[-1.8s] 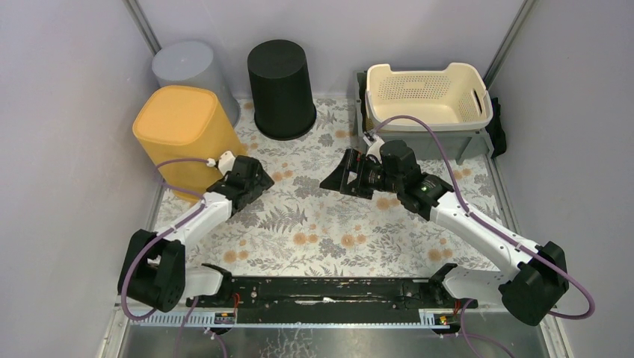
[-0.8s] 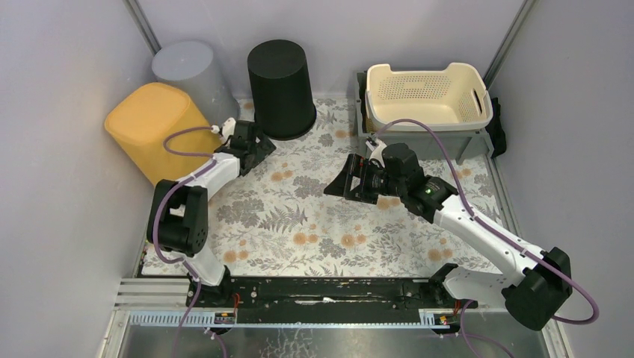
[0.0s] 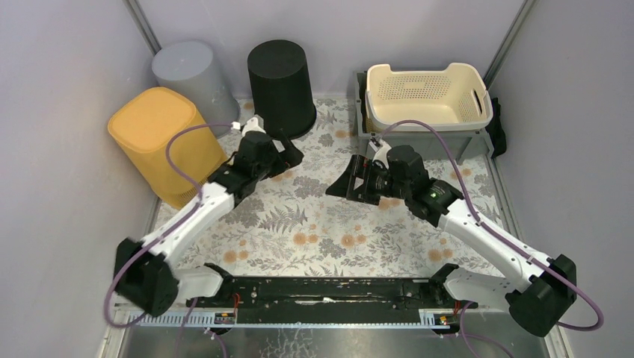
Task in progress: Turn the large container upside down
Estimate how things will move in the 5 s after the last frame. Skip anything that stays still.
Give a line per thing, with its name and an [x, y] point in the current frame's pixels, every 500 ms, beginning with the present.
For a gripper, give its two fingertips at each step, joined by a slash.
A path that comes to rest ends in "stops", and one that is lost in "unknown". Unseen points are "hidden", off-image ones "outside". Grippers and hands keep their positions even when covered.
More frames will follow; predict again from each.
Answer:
robot's left gripper: [279, 164]/[302, 152] [262, 198]/[281, 192] [264, 211]/[283, 203] [264, 212]/[283, 205] [264, 213]/[283, 205] [264, 214]/[283, 206] [267, 213]/[287, 203] [256, 211]/[274, 200] [256, 211]/[276, 201] [256, 211]/[279, 204] [262, 204]/[286, 195]
robot's right gripper: [327, 191]/[346, 196] [332, 197]/[351, 201] [332, 198]/[351, 203] [333, 201]/[352, 206] [332, 200]/[351, 205] [332, 200]/[351, 205] [332, 207]/[350, 211] [335, 218]/[350, 221] [333, 217]/[351, 222] [323, 202]/[342, 209] [312, 192]/[332, 197]

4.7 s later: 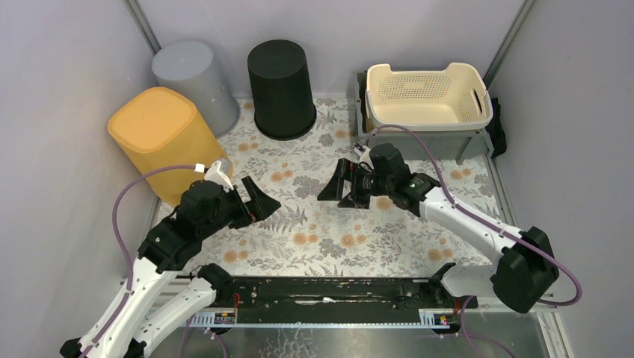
robot's left gripper: [257, 211]/[280, 203] [267, 200]/[291, 191] [263, 201]/[285, 193] [258, 210]/[279, 202] [260, 213]/[281, 206] [262, 214]/[285, 206] [263, 214]/[286, 206] [265, 214]/[287, 206] stops
robot's right gripper: [318, 197]/[337, 204] [312, 194]/[333, 198] [322, 199]/[342, 203] [330, 199]/[350, 205] [329, 202]/[350, 207] [327, 203]/[347, 208] [325, 203]/[345, 208] [324, 203]/[344, 208] [323, 204]/[343, 209] [327, 132]/[351, 135] [363, 103]/[377, 103]

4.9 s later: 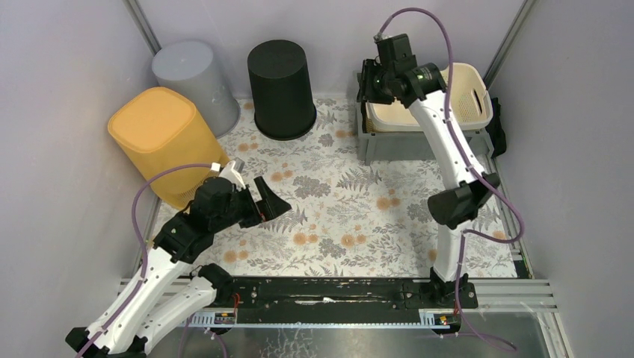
cream perforated basket: [427, 102] [427, 102] [427, 102] [427, 102] [428, 102] [430, 102] [432, 102] [435, 104] [440, 88] [445, 72] [402, 98]
robot's left gripper: [269, 213]/[291, 206] [269, 213]/[291, 206] [269, 213]/[292, 206] [270, 214]/[292, 207] [268, 217]/[291, 210] [269, 218]/[292, 210] [268, 218]/[291, 210] [267, 217]/[290, 210] [266, 217]/[289, 210] [265, 217]/[287, 210] [258, 220]/[279, 213]
robot's right gripper: [358, 97]/[370, 98] [371, 107]/[388, 106] [371, 122]/[385, 120] [367, 122]/[384, 121] [368, 117]/[379, 116] [370, 115]/[373, 115] [373, 113]/[376, 112] [379, 107]/[382, 107] [388, 90]/[391, 90] [406, 71]/[409, 71] [397, 102]/[399, 102]

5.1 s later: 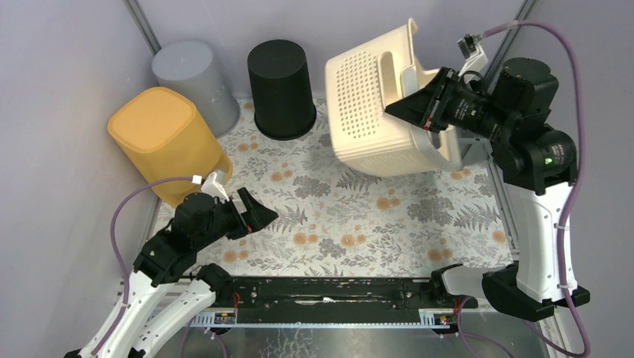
cream perforated basket: [390, 106] [353, 118] [322, 106] [274, 137] [257, 155] [265, 160] [267, 158] [263, 143] [271, 154] [301, 162] [313, 164]
robot's left gripper: [255, 221]/[277, 213] [238, 216]/[259, 208] [234, 218]/[254, 209] [217, 213]/[237, 201] [197, 211]/[216, 198] [194, 214]/[214, 200] [192, 215]/[211, 202] [193, 215]/[212, 202] [195, 216]/[215, 202] [201, 216]/[222, 203] [205, 214]/[226, 201]
robot's right gripper: [388, 107]/[390, 108] [369, 105]/[369, 107] [346, 95]/[346, 97] [290, 128]/[290, 130] [274, 143]/[275, 144] [282, 152]/[283, 153] [286, 144]/[286, 145] [285, 131]/[284, 132] [298, 148]/[297, 149] [334, 170]/[332, 174] [342, 186]/[341, 190]

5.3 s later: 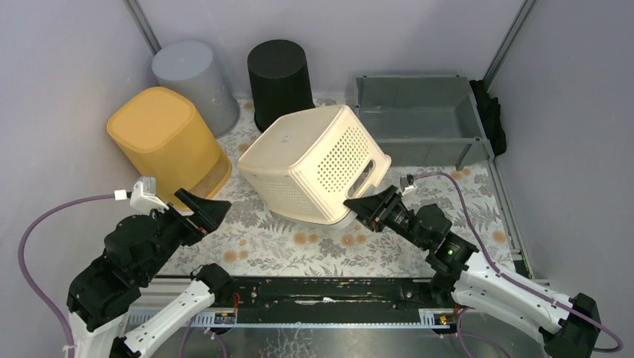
cream perforated basket: [313, 165] [315, 168] [314, 169] [313, 175] stops
robot's left gripper: [207, 214]/[228, 201] [210, 214]/[231, 201] [211, 213]/[232, 200] [212, 214]/[233, 201] [213, 214]/[233, 201] [215, 214]/[236, 202] [222, 215]/[244, 202] [230, 212]/[253, 200] [236, 215]/[260, 203] [247, 214]/[272, 203] [260, 203]/[285, 193]
robot's right gripper: [345, 201]/[346, 206] [348, 208]/[350, 213] [345, 215]/[348, 221] [340, 227]/[345, 233] [335, 230]/[340, 236] [334, 231]/[339, 237] [336, 209]/[346, 214] [360, 166]/[374, 174] [372, 153]/[385, 163] [368, 147]/[380, 157] [360, 148]/[371, 156]

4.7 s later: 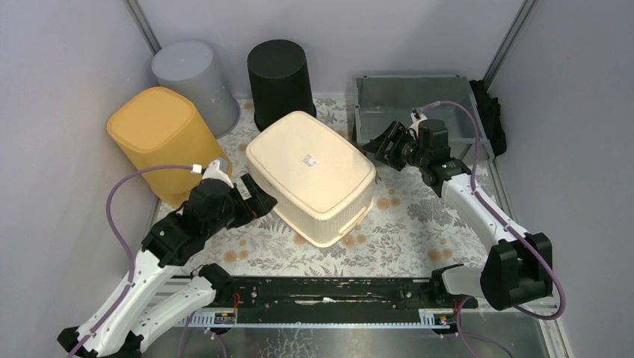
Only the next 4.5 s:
cream perforated basket: [311, 178] [311, 179] [308, 184] [295, 185] [284, 181] [273, 177] [263, 173] stops
robot's left gripper: [252, 210]/[277, 199] [264, 200]/[289, 190] [265, 194]/[290, 183] [251, 185]/[275, 171] [238, 173]/[260, 157] [219, 173]/[244, 157] [220, 174]/[245, 159] [223, 175]/[249, 160] [221, 184]/[246, 169] [223, 208]/[249, 195]
robot's right gripper: [363, 147]/[375, 156] [360, 154]/[371, 162] [357, 167]/[367, 174] [336, 185]/[347, 190] [317, 193]/[328, 198] [300, 190]/[311, 195] [288, 182]/[300, 187] [289, 174]/[300, 180] [305, 158]/[318, 163] [319, 170]/[333, 174]

